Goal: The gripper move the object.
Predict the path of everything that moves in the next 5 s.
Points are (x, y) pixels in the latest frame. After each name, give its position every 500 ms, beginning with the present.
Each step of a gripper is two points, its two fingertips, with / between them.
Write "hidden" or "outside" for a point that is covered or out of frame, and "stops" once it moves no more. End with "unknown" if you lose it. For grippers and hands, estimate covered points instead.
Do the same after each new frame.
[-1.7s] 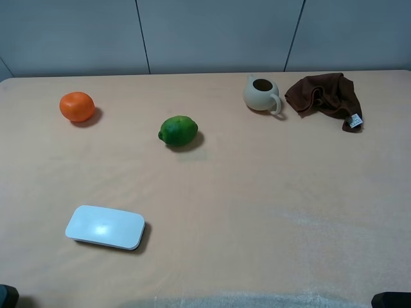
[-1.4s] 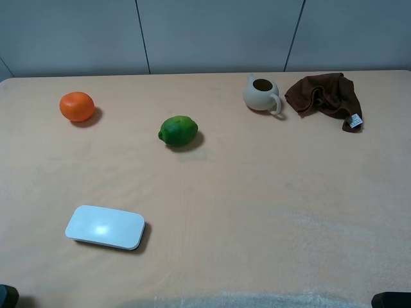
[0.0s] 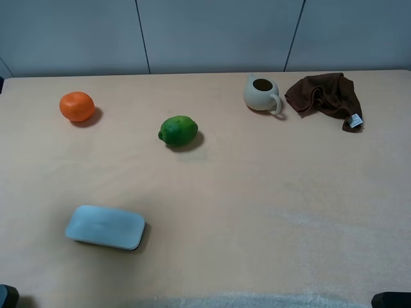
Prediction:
orange fruit: (77, 107) (77, 107) (77, 107) (77, 107) (77, 107) (77, 107) (77, 107) (80, 107) (80, 107) (76, 100) (79, 85)
black robot gripper: outside outside outside (16, 84)/(70, 76) (33, 97)/(83, 92) (51, 103)/(98, 100) (59, 117)/(104, 116) (65, 119)/(100, 119) (66, 119)/(100, 119) (62, 113)/(97, 112) (64, 98)/(100, 97)

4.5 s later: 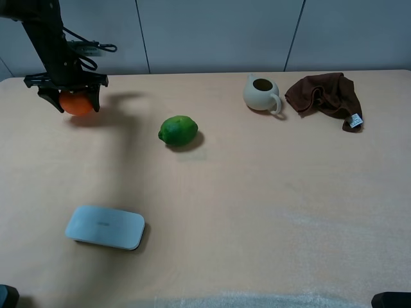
orange fruit: (76, 100) (79, 84) (100, 69) (126, 54) (156, 58) (183, 68) (211, 81) (224, 109) (218, 133) (220, 141) (221, 148)
black robot gripper: (62, 112)/(97, 112) (64, 97)/(100, 96) (85, 82)/(122, 82) (111, 66)/(148, 68) (139, 69)/(177, 73) (166, 77)/(204, 85) (192, 89)/(231, 101) (204, 113)/(243, 130) (199, 137)/(234, 155) (201, 144)/(235, 162) (203, 151)/(235, 169)

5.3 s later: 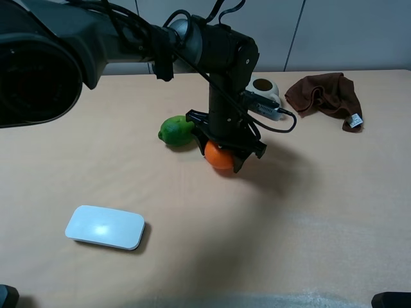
black robot gripper: (204, 155)/(236, 173) (205, 147)/(241, 167) (207, 140)/(246, 161) (211, 125)/(253, 147) (217, 92)/(265, 113) (191, 65)/(243, 91) (135, 38)/(189, 77) (51, 72)/(100, 103) outside outside outside

